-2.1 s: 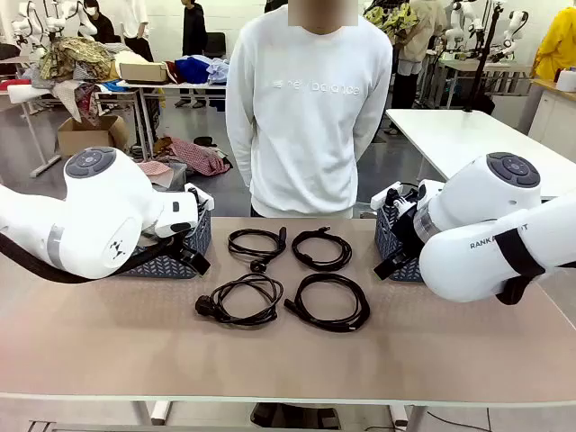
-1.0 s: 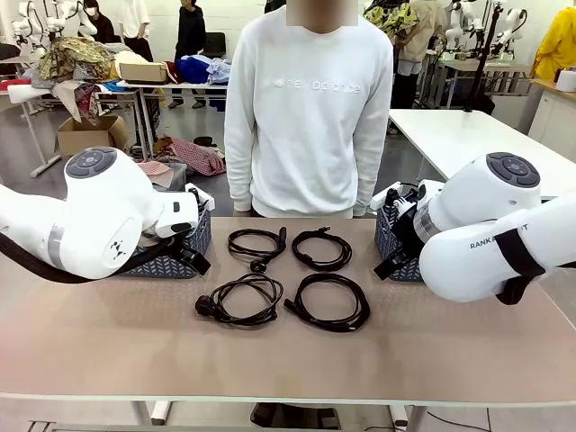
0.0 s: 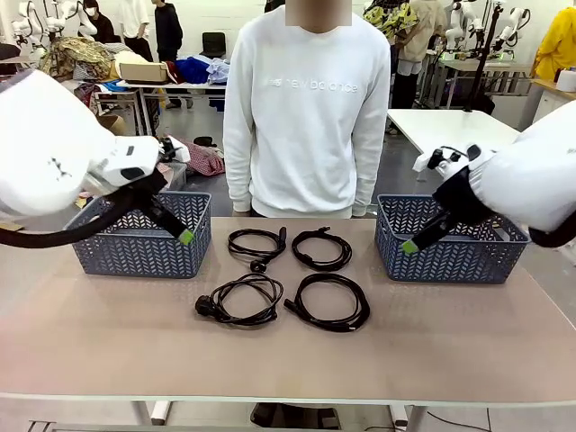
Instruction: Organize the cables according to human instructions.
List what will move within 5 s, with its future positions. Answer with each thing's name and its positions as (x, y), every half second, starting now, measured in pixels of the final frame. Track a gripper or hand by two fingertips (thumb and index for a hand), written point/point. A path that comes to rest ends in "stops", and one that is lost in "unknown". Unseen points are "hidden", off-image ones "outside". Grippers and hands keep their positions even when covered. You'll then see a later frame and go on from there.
hand on the right: outside outside outside (361, 220)/(366, 229) (389, 174)/(399, 177) (397, 180)/(411, 187) (405, 187)/(424, 197) (410, 189)/(430, 201) (413, 189)/(432, 202) (416, 189)/(434, 203) outside
robot's left gripper: (187, 238)/(167, 218) (175, 218)/(161, 201) (169, 211)/(156, 196) stops
robot's right gripper: (429, 229)/(409, 247) (437, 209)/(423, 223) (440, 203)/(427, 215) (441, 204)/(428, 216) (442, 204)/(429, 216) (442, 204)/(429, 216) (442, 204)/(429, 216) (424, 214)/(413, 229) (390, 247)/(381, 270) (374, 267)/(367, 293) (375, 267)/(368, 293)

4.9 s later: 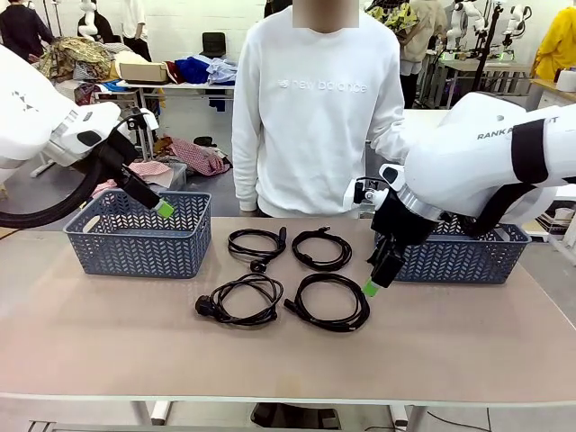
coiled black HDMI cable: (328, 302) (328, 302) (328, 302) (328, 302) (328, 302) (328, 302) (328, 302) (328, 303) (328, 306) (325, 310) (338, 289)
robot's right gripper: (375, 267)/(368, 293) (369, 273)/(362, 300) (346, 294)/(336, 324) (331, 306)/(322, 338) (323, 312)/(314, 343) (324, 316)/(315, 345) (324, 320)/(317, 351) (318, 325)/(313, 347) (317, 331)/(315, 338) (321, 335)/(319, 339) (328, 321)/(327, 325)

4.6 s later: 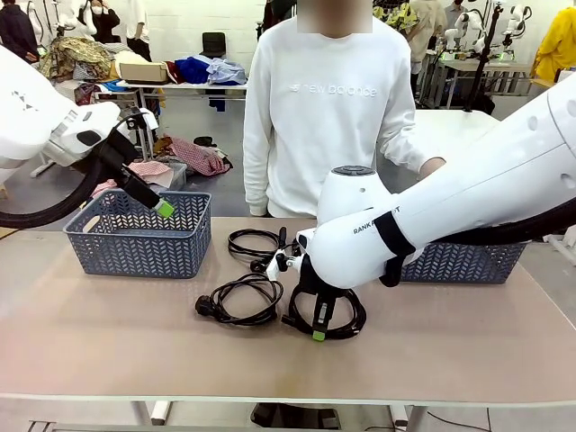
coiled black HDMI cable: (325, 311) (341, 283) (356, 256) (402, 214) (429, 198) (444, 197) (442, 207) (436, 250) stops
robot's right gripper: (322, 335)/(321, 339) (331, 314)/(330, 318) (365, 279)/(367, 283) (412, 238)/(414, 241) (435, 219)/(436, 222) (447, 218)/(447, 221) (445, 226)/(446, 232) (442, 215)/(446, 231) (444, 207)/(447, 227) stops

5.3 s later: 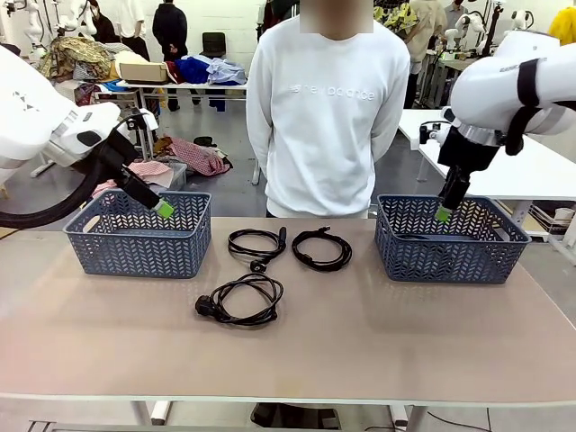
hand on the left: outside outside outside outside (177, 202)/(166, 210) (143, 180)/(129, 191) (156, 193)/(143, 212) (154, 196)/(142, 217) (155, 196)/(144, 216) (154, 198)/(146, 216) (154, 200)/(149, 216)
robot's left gripper: (169, 213)/(155, 198) (168, 213)/(155, 198) (168, 213)/(155, 198) (168, 213)/(155, 198) (168, 213)/(155, 198) (168, 213)/(155, 198) (168, 213)/(155, 198) (168, 213)/(155, 198) (186, 227)/(178, 205) (215, 262)/(219, 235) (218, 284)/(227, 254)
robot's right gripper: (446, 200)/(441, 219) (429, 212)/(420, 232) (408, 221)/(398, 244) (402, 238)/(392, 264) stops

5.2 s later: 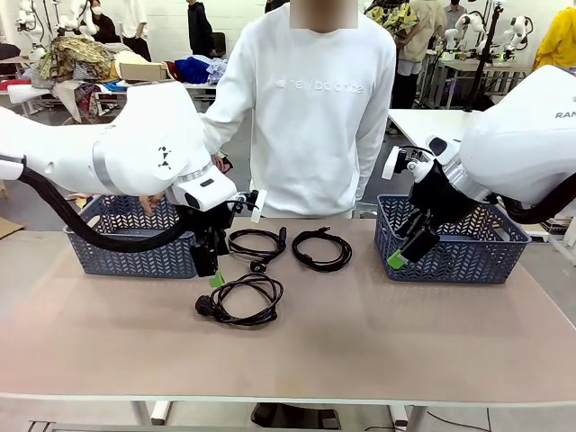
robot's left gripper: (218, 284)/(227, 254) (218, 285)/(227, 256) (224, 305)/(234, 275) (227, 317)/(239, 287) (228, 329)/(240, 299) (228, 339)/(241, 308) (228, 344)/(241, 314) (229, 346)/(242, 319) (231, 343)/(238, 330) (234, 335)/(235, 335) (238, 320)/(241, 315)

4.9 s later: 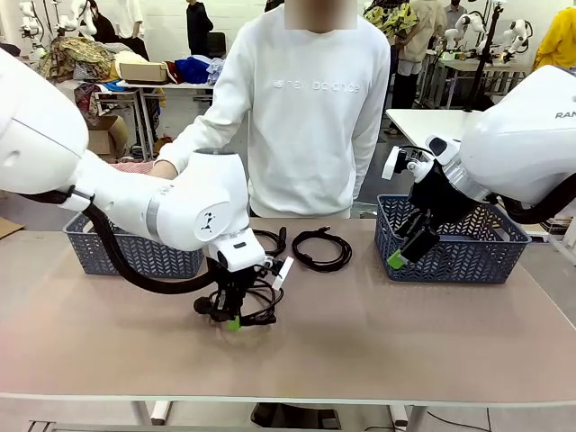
coiled black power cord: (239, 301) (246, 250) (219, 206) (210, 201) (212, 199) (185, 197) (166, 193) (166, 195) (159, 235) (157, 245) (157, 245)
robot's left gripper: (236, 328)/(238, 323) (243, 269)/(245, 263) (216, 225)/(218, 221) (210, 215)/(212, 212) (212, 216)/(214, 212) (185, 213)/(186, 209) (163, 208)/(165, 205) (163, 209)/(166, 205) (154, 214)/(164, 199) (151, 210)/(166, 192) (154, 208)/(168, 191)

